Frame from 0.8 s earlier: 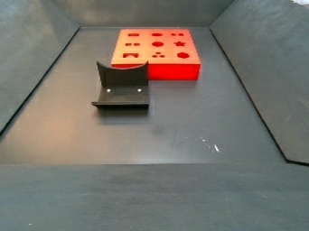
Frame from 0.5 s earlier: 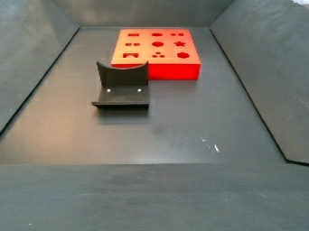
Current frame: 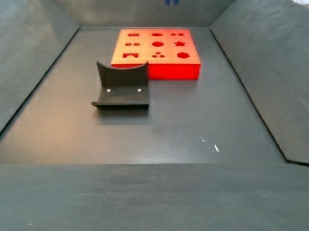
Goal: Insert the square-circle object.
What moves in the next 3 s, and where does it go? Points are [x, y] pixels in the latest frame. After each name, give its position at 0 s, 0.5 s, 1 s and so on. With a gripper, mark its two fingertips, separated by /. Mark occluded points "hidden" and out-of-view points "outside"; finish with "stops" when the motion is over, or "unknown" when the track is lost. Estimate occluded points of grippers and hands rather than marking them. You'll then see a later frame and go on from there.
blue square-circle peg: [172, 0] [171, 3] [177, 15] [178, 17] [179, 20] [180, 25] [180, 30]
robot gripper: outside outside [169, 10]/[185, 10] [170, 12]/[186, 12] [171, 15]/[188, 14] [172, 20]/[189, 19] [173, 25]/[188, 24]

